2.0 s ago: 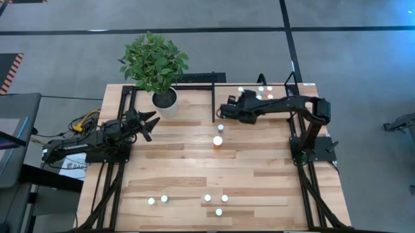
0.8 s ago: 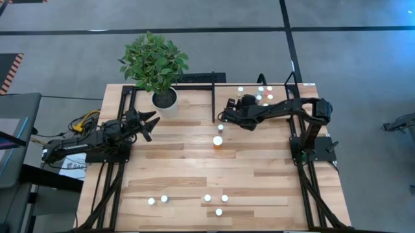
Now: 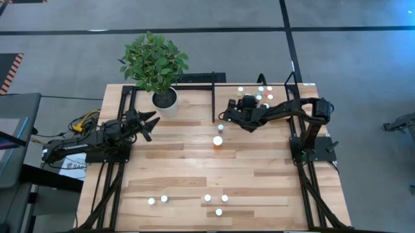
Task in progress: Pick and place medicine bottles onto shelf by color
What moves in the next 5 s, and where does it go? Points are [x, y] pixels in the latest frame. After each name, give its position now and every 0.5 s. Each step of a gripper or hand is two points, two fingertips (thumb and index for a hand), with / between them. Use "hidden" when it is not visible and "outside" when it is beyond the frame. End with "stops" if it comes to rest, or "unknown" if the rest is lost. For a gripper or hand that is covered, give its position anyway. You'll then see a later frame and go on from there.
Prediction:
robot's right gripper: [244, 94]/[249, 95] [241, 98]/[246, 99] [241, 98]/[246, 98] [243, 96]/[248, 97] [242, 96]/[248, 97] [243, 96]/[248, 97] [242, 97]/[248, 98] [240, 99]/[246, 100] stops

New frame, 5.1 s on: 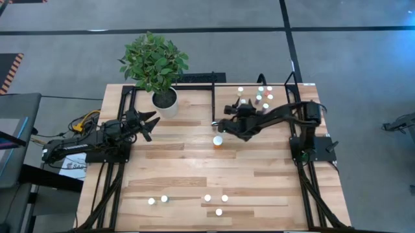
robot's right gripper: [239, 96]/[249, 98] [249, 98]/[258, 101] [265, 123]/[275, 128] [262, 128]/[268, 126] [260, 132]/[262, 129] [243, 121]/[245, 121] [231, 127]/[235, 127] [222, 131]/[227, 132] [215, 136]/[223, 139] [212, 137]/[226, 142] [210, 140]/[225, 144]

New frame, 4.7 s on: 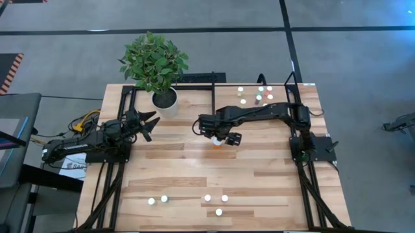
large orange bottle with white cap: [218, 142] [218, 142] [218, 142] [223, 138] [240, 125] [261, 119] [272, 121] [273, 116] [273, 112] stops
gloved human hand: outside outside outside outside outside outside outside outside [280, 232]/[287, 231] [284, 232]/[292, 231] [286, 232]/[296, 231]
robot's right gripper: [211, 138]/[225, 143] [210, 139]/[224, 143] [212, 140]/[221, 143] [216, 139]/[224, 141] [236, 122]/[245, 126] [257, 115]/[265, 121] [271, 115]/[275, 123] [274, 110]/[274, 119] [273, 108]/[272, 116] [274, 106]/[273, 114] [276, 104]/[274, 112]

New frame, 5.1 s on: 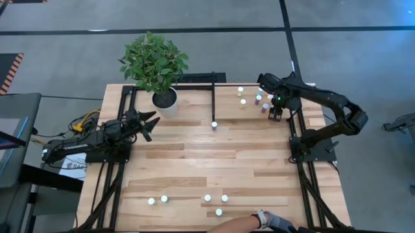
robot's right gripper: [277, 104]/[274, 112] [278, 104]/[275, 112] [278, 103]/[276, 112] [278, 104]/[277, 113] [278, 104]/[277, 114] [277, 100]/[276, 114] [272, 88]/[276, 104] [243, 91]/[255, 101] [219, 110]/[232, 112] [206, 120]/[219, 121] [207, 123]/[219, 123]

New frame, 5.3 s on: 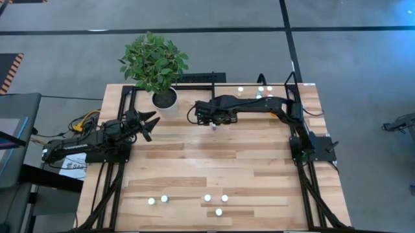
small purple bottle with white cap: [214, 126] [214, 126] hidden hidden hidden hidden hidden hidden [254, 93] [254, 91] hidden
gloved human hand: outside outside outside outside outside outside outside outside outside [250, 231]/[245, 222] [242, 231]/[236, 222]
robot's right gripper: [208, 123]/[220, 122] [208, 123]/[220, 123] [207, 125]/[220, 125] [209, 124]/[220, 124] [212, 124]/[218, 124] [215, 126]/[221, 126] [225, 118]/[231, 119] [247, 100]/[253, 102] [254, 88]/[258, 92] [249, 85]/[254, 88] [248, 89]/[252, 93]

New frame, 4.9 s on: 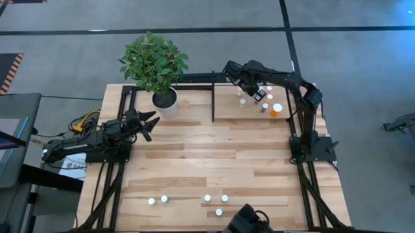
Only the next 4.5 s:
gloved human hand: [243, 231]/[237, 221] [239, 232]/[234, 223] [236, 232]/[231, 225] [235, 232]/[230, 227] [237, 232]/[232, 227] [238, 232]/[233, 228] outside outside outside outside
robot's right gripper: [248, 88]/[252, 91] [248, 91]/[252, 94] [248, 90]/[252, 94] [248, 90]/[253, 94] [249, 85]/[256, 91] [245, 81]/[255, 86] [254, 114]/[265, 117] [244, 161]/[255, 165] [227, 195]/[238, 198] [220, 202]/[232, 201]

